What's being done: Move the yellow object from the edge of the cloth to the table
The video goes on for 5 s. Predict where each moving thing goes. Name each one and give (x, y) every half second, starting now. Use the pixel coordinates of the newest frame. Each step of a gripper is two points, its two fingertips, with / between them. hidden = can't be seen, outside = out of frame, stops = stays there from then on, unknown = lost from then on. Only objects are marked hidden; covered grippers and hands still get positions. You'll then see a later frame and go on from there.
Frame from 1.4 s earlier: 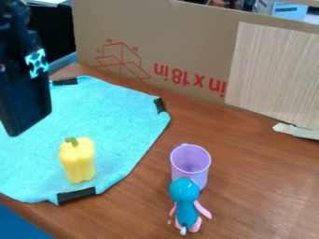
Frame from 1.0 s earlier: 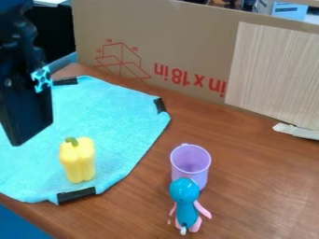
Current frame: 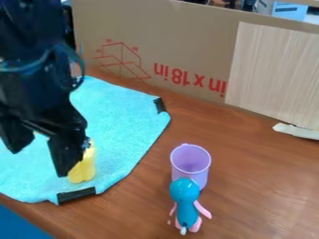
yellow toy bell pepper: (78, 160) (78, 160) (78, 160) (78, 160) (78, 160) (84, 152) (117, 123) (168, 125) (200, 125) (205, 124) (210, 123)
black robot gripper: (14, 152)/(62, 176) (16, 153)/(60, 168) (16, 150)/(58, 162) (28, 146)/(69, 156) (47, 146)/(77, 153) (64, 143)/(75, 145) (101, 112)/(110, 114) (158, 115)/(167, 116) (192, 113)/(202, 115) (194, 114)/(208, 117) (195, 115)/(214, 118)

